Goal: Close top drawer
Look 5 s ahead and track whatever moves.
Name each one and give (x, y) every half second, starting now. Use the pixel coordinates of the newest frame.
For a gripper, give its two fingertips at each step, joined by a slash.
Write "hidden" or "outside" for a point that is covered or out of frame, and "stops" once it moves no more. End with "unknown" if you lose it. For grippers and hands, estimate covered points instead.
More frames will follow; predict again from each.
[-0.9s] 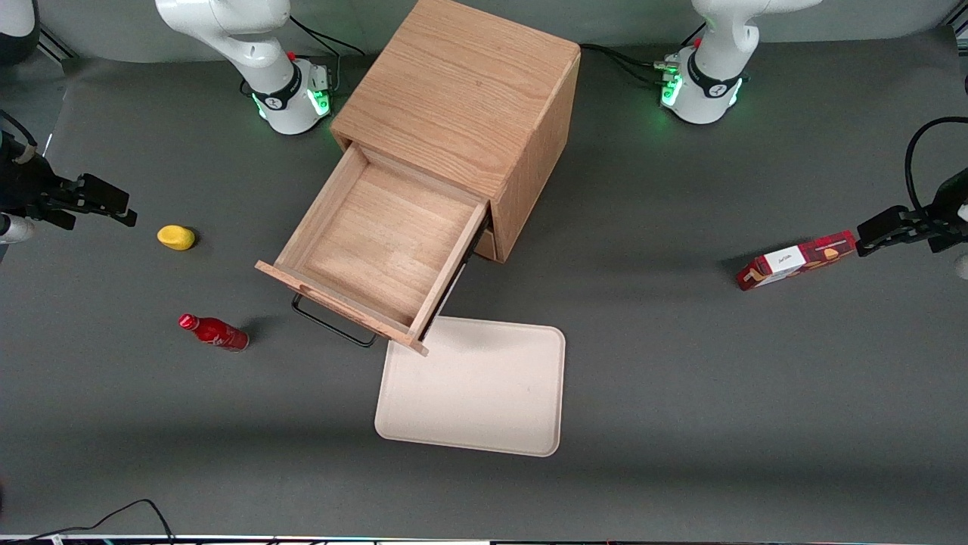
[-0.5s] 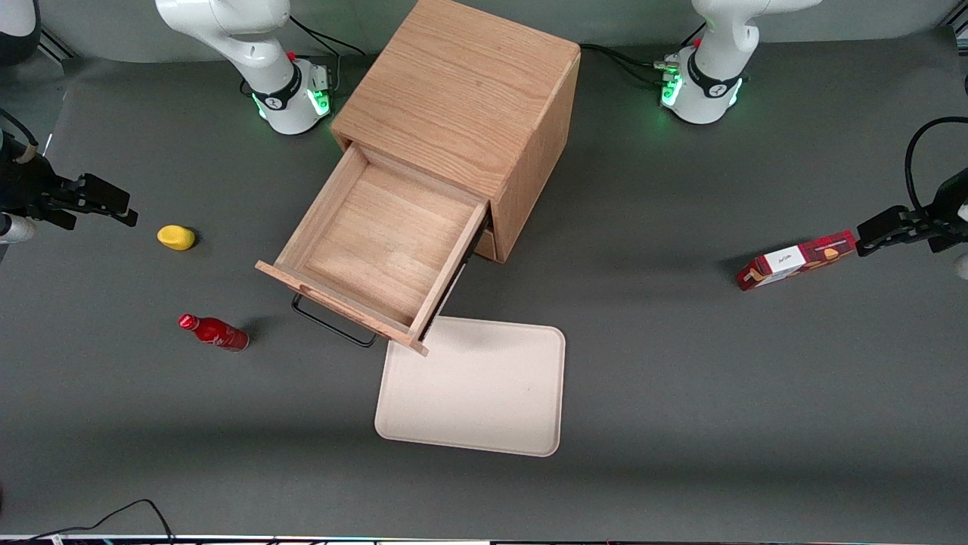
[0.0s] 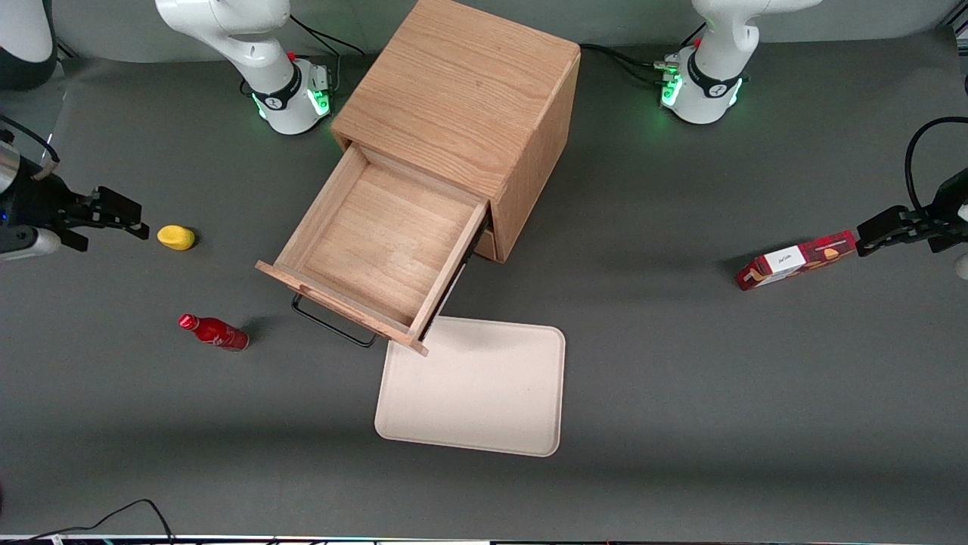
wooden top drawer: (381, 248) (381, 248) (381, 248) (381, 248) (381, 248) (381, 248) (382, 247) (385, 241) (394, 226) (405, 206) (416, 186)
gripper: (91, 247)/(147, 236) (157, 310)/(209, 286) (236, 368)/(272, 333) (297, 366)/(328, 330) (295, 367)/(327, 329) (299, 356)/(328, 318) (300, 352)/(328, 313) (307, 347)/(333, 308) (324, 337)/(349, 298) (342, 317)/(364, 275) (357, 297)/(377, 254)

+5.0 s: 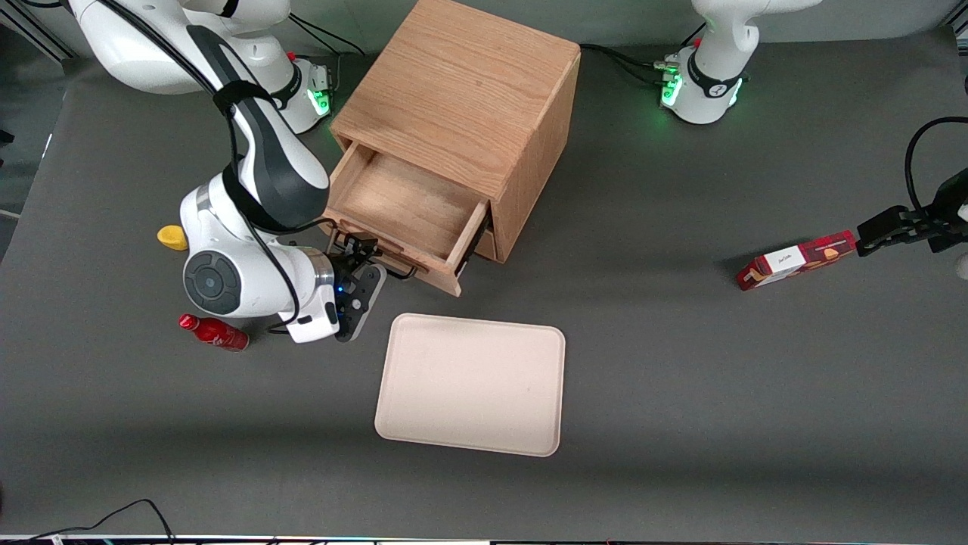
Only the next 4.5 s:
wooden top drawer: (416, 186) (424, 171) (433, 154) (441, 141) (444, 136) stops
gripper: (357, 297)/(377, 254) (364, 277)/(383, 234) (377, 260)/(396, 217) (396, 241)/(415, 198) (403, 234)/(421, 191) (405, 233)/(423, 190) (395, 246)/(415, 202) (292, 289)/(326, 246) (122, 312)/(171, 283) (48, 297)/(102, 286)

